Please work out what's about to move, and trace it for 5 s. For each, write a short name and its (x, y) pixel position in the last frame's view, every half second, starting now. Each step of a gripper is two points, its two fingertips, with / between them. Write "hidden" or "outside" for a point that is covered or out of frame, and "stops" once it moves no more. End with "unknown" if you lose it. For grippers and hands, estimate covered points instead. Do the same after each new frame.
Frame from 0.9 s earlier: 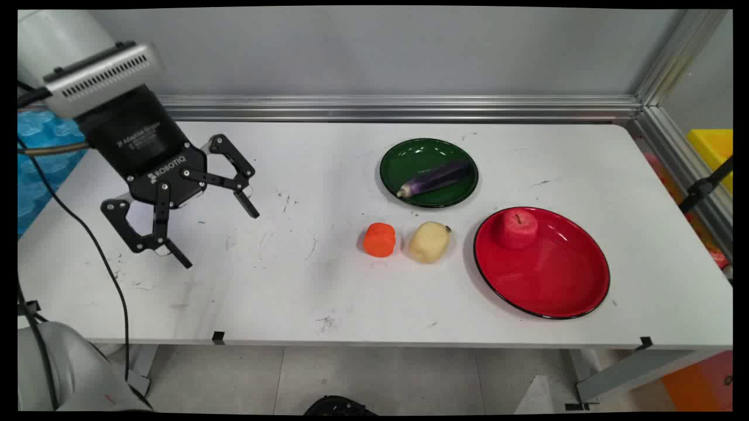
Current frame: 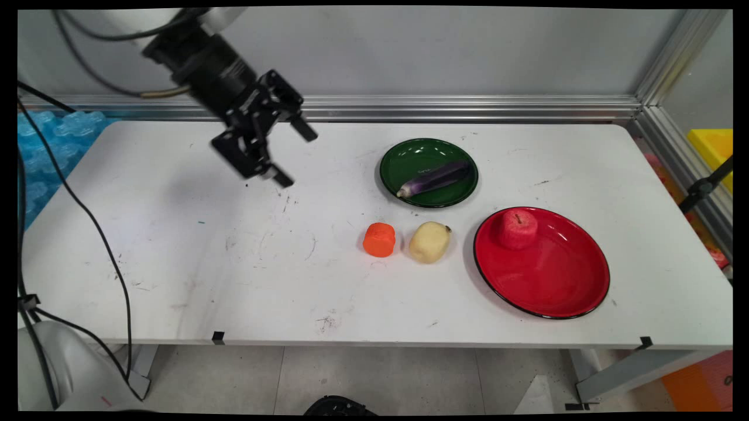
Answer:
purple eggplant: (435, 179) (435, 179) (435, 179) (435, 179) (435, 179) (435, 179) (434, 178) (428, 166) (420, 150) (407, 149) (390, 172)
black two-finger gripper: (289, 185)/(314, 139) (347, 140)/(346, 103) (396, 131)/(389, 103) (430, 142)/(418, 118) (443, 166)/(428, 142) (450, 185)/(433, 162) (440, 184)/(430, 169) (430, 172)/(424, 160) (418, 157)/(412, 144) (399, 158)/(395, 142) (378, 181)/(380, 164)

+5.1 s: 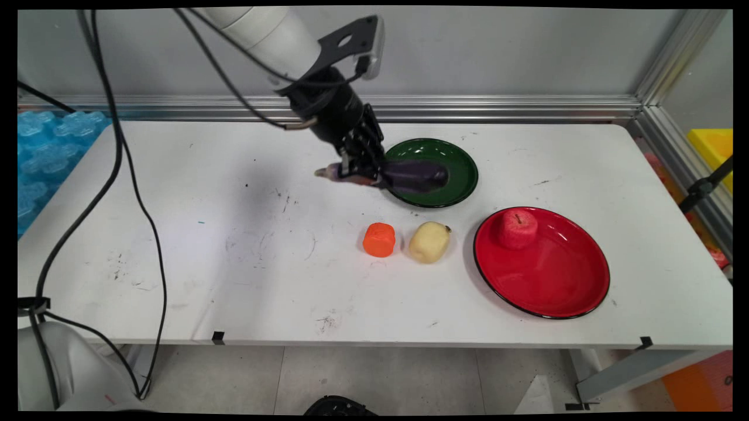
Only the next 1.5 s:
purple eggplant: (387, 175) (392, 210) (397, 246) (401, 278)
black two-finger gripper: (376, 184)/(378, 167) (378, 218)/(381, 201) (381, 253)/(384, 236) (384, 285)/(387, 268)

